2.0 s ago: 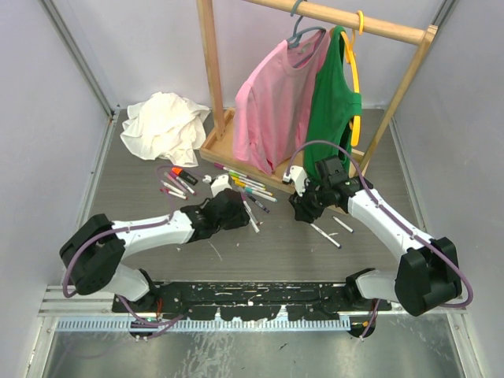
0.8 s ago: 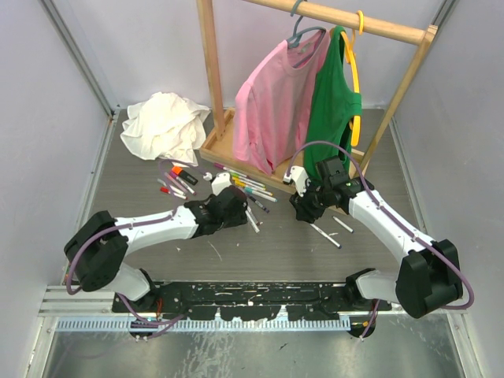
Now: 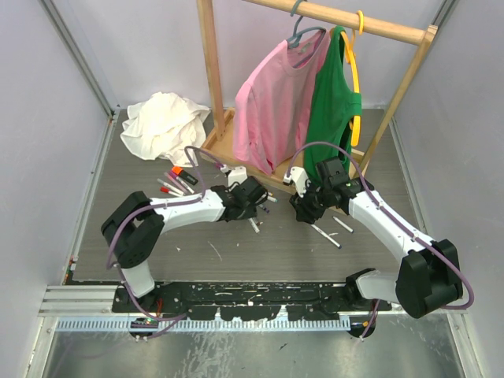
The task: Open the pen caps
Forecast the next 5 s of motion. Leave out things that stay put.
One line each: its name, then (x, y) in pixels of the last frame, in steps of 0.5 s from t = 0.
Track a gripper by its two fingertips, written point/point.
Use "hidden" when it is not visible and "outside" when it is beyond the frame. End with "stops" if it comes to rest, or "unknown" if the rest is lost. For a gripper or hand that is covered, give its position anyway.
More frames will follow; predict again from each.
white pen with grey cap: (250, 216) (250, 216) (247, 219) (241, 222) (239, 222) (246, 218) (257, 212) (263, 209) (264, 211) (265, 214) (266, 217)
robot's left gripper: (240, 213)/(251, 211) (242, 215)/(250, 214) (241, 219)/(249, 218) (240, 220)/(243, 220) (236, 220)/(237, 219) (249, 213)/(249, 213) (257, 206)/(258, 206) (263, 204)/(263, 204) (244, 201)/(261, 209) (239, 199)/(252, 206) (255, 203)/(262, 205)
robot's right gripper: (297, 219)/(302, 210) (297, 219)/(302, 211) (297, 220)/(302, 211) (296, 221)/(300, 213) (282, 220)/(285, 210) (266, 223)/(269, 210) (260, 224)/(262, 213) (259, 220)/(259, 218) (259, 220)/(260, 218) (265, 228)/(265, 226) (267, 231)/(266, 228)

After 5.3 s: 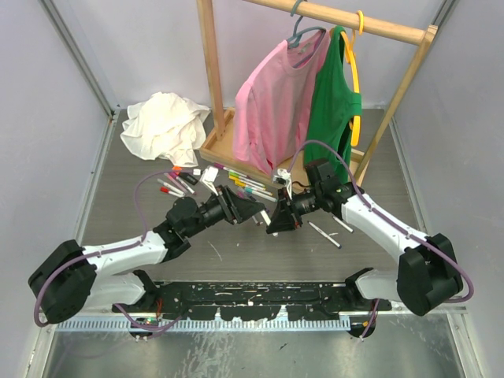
white pen with grey cap: (266, 218) (266, 219) (266, 219) (268, 220) (268, 219) (277, 223) (302, 230) (315, 239) stops
robot's left gripper: (258, 203)/(263, 204) (264, 203)/(265, 204) (266, 203)/(266, 203) (265, 202)/(266, 203) (262, 200)/(262, 200) (222, 154)/(223, 154) (221, 181)/(222, 181) (224, 190)/(225, 190) (228, 195)/(229, 195) stops
robot's right gripper: (266, 231)/(266, 228) (266, 232)/(266, 230) (264, 230)/(264, 222) (262, 224)/(263, 219) (262, 221)/(262, 219) (263, 225)/(263, 222) (295, 230)/(297, 227) (314, 242)/(315, 238) (315, 241)/(317, 238) (315, 242)/(318, 236) (314, 238)/(316, 235)

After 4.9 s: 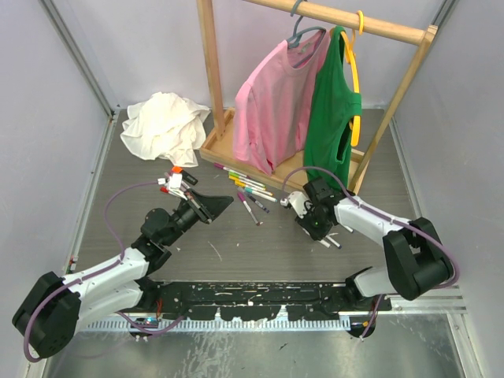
white pen with grey cap: (316, 237) (317, 235) (320, 233) (321, 232) stops
white pen with blue end: (325, 235) (330, 230) (335, 223) stops
robot's left gripper: (231, 197)/(231, 197) (232, 199)/(233, 199) (234, 200)/(235, 201) (241, 207)/(242, 207) (260, 216)/(261, 216) (271, 213)/(272, 213) (282, 209)/(283, 209) (284, 210)/(286, 209) (289, 208)/(292, 206) (289, 208)/(293, 205) (276, 207)/(282, 205)
robot's right gripper: (314, 238)/(316, 235) (314, 236)/(316, 233) (318, 234)/(320, 231) (320, 233)/(324, 228) (321, 230)/(325, 226) (318, 225)/(325, 218) (319, 221)/(326, 214) stops

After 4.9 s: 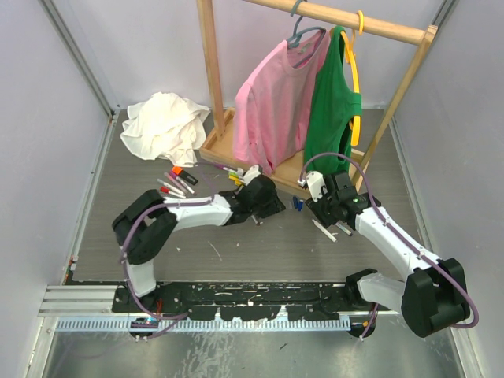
white pen with magenta cap: (248, 208) (248, 208) (248, 208) (248, 208) (247, 208) (244, 210) (238, 214) (242, 212) (262, 203) (275, 198) (274, 197)
robot's left gripper: (278, 209)/(284, 206) (247, 217)/(260, 216) (238, 201)/(254, 197) (241, 205)/(254, 203) (244, 208)/(253, 207) (245, 210)/(250, 209) (234, 217)/(235, 217) (238, 213)/(239, 212) (262, 204)/(262, 204) (276, 201)/(277, 202) (268, 195)/(275, 201)
robot's right gripper: (320, 219)/(328, 213) (313, 225)/(321, 215) (311, 227)/(319, 217) (311, 227)/(319, 217) (311, 227)/(318, 217) (310, 228)/(318, 218) (300, 231)/(305, 220) (277, 226)/(280, 207) (271, 227)/(273, 212) (269, 221)/(270, 213) (269, 219)/(270, 217)

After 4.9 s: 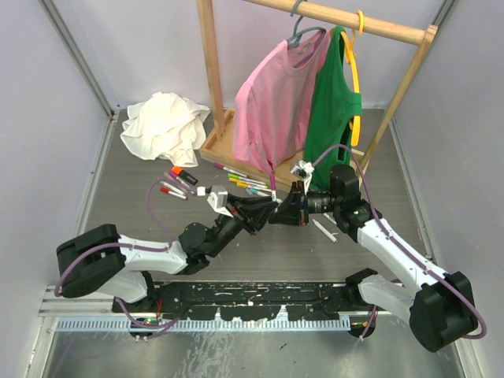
white pen with magenta cap: (274, 197) (275, 197) (273, 205) (274, 206) (274, 208) (276, 211) (279, 215) (276, 214) (290, 220) (311, 231) (318, 235)
robot's left gripper: (271, 196)/(276, 200) (235, 184)/(254, 190) (250, 195)/(272, 200) (261, 190)/(272, 191) (271, 192)/(273, 192) (274, 197)/(275, 198) (276, 196)/(276, 196) (259, 178)/(260, 178) (213, 163)/(214, 163) (209, 195)/(210, 195) (214, 200)/(215, 199)
robot's right gripper: (269, 219)/(269, 217) (274, 216)/(275, 213) (276, 224)/(277, 222) (277, 225)/(277, 222) (276, 229)/(278, 219) (274, 226)/(275, 214) (274, 219)/(274, 216) (269, 214)/(269, 211) (284, 223)/(285, 221) (311, 235)/(313, 233) (316, 239)/(318, 237)

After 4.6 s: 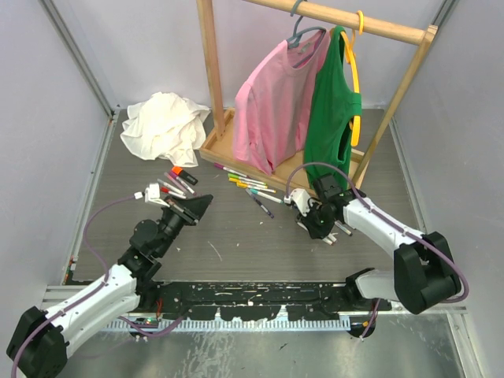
robot's left gripper: (209, 195)/(210, 195) (214, 200)/(215, 199) (215, 200)/(215, 200) (215, 201)/(216, 200) (226, 207)/(227, 207) (246, 212)/(247, 212) (266, 213)/(267, 213) (283, 211)/(285, 211) (283, 211)/(286, 211) (281, 210)/(287, 208) (275, 210)/(281, 209)
robot's right gripper: (312, 236)/(314, 234) (317, 239)/(318, 236) (316, 239)/(320, 234) (317, 237)/(319, 235) (317, 236)/(321, 231) (314, 233)/(320, 226) (317, 221)/(324, 214) stops

